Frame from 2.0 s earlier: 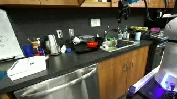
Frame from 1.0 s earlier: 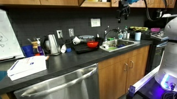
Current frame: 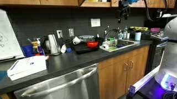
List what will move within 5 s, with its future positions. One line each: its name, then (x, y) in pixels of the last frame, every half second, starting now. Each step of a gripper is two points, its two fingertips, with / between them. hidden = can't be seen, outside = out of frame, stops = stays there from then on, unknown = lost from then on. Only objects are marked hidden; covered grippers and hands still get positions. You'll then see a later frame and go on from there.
gripper: (125, 20)/(119, 23) (125, 20)/(119, 23) (117, 16)/(111, 19) (109, 9)/(103, 11) outside outside outside outside outside stops

